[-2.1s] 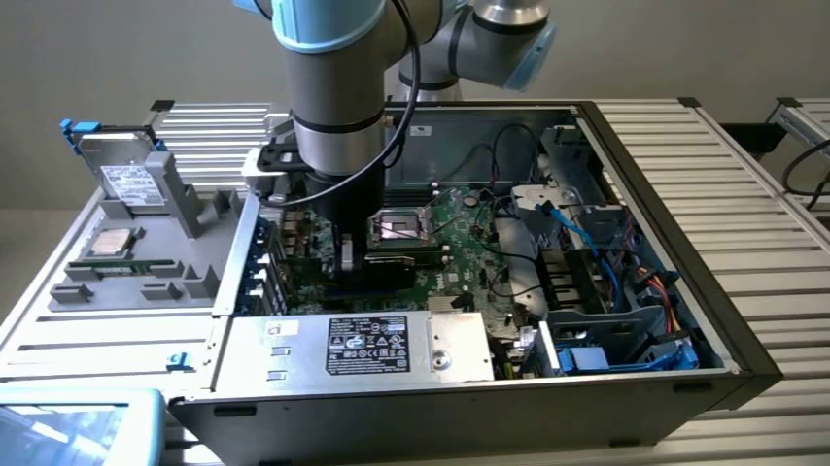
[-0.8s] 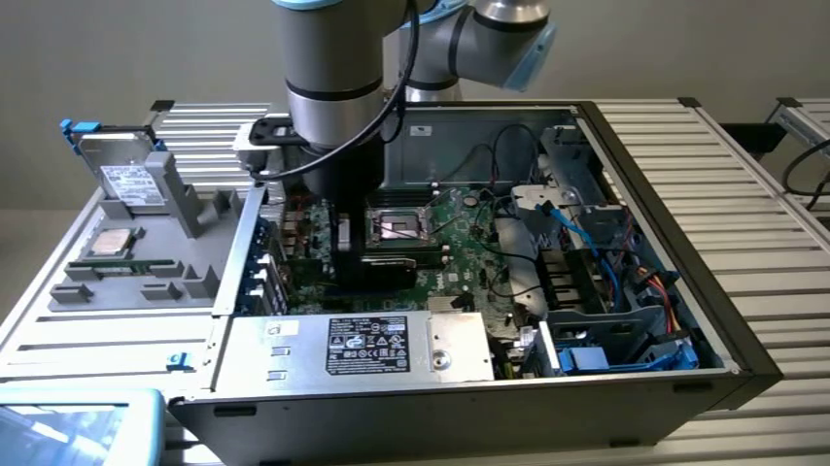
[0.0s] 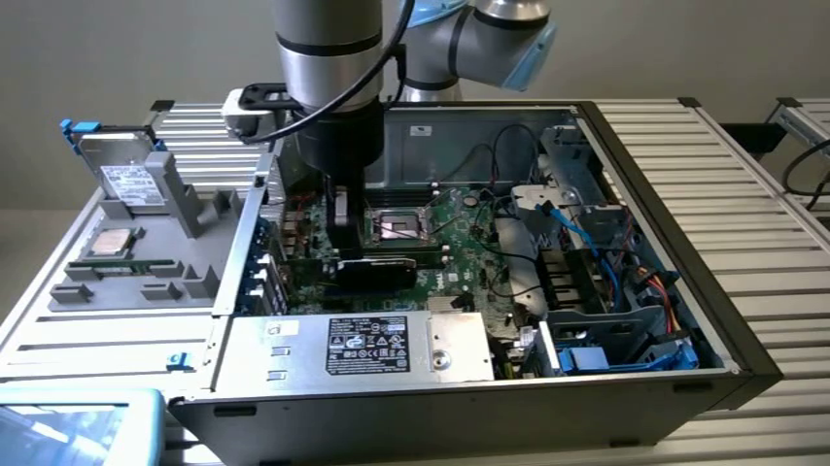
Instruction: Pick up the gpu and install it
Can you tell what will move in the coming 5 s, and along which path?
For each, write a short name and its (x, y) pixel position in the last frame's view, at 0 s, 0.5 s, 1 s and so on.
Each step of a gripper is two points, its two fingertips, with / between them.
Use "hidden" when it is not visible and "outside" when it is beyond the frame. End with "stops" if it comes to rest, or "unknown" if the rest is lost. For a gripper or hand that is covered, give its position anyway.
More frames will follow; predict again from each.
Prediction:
gripper: (354, 236)/(353, 257) (354, 234)/(353, 255) (354, 234)/(353, 255) (354, 234)/(353, 255) (354, 237)/(353, 252) (354, 244)/(354, 245) (350, 247)/(350, 248) (346, 252)/(346, 253) (348, 256)/(348, 257) stops

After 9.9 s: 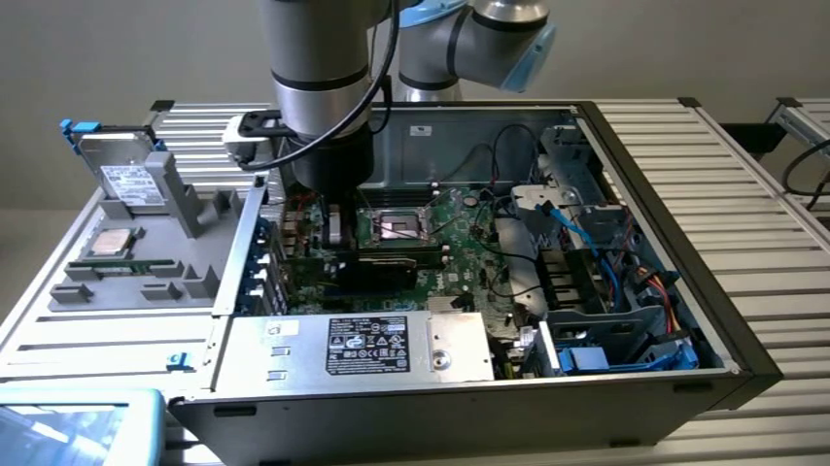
gripper: (349, 258)/(349, 259) (349, 256)/(349, 257) (345, 252)/(345, 253) (336, 255)/(336, 256) (336, 258)/(336, 259) (336, 256)/(335, 257) (333, 259)/(333, 260) (331, 257)/(331, 258) (338, 250)/(337, 251) (352, 251)/(352, 252) (352, 255)/(352, 256)

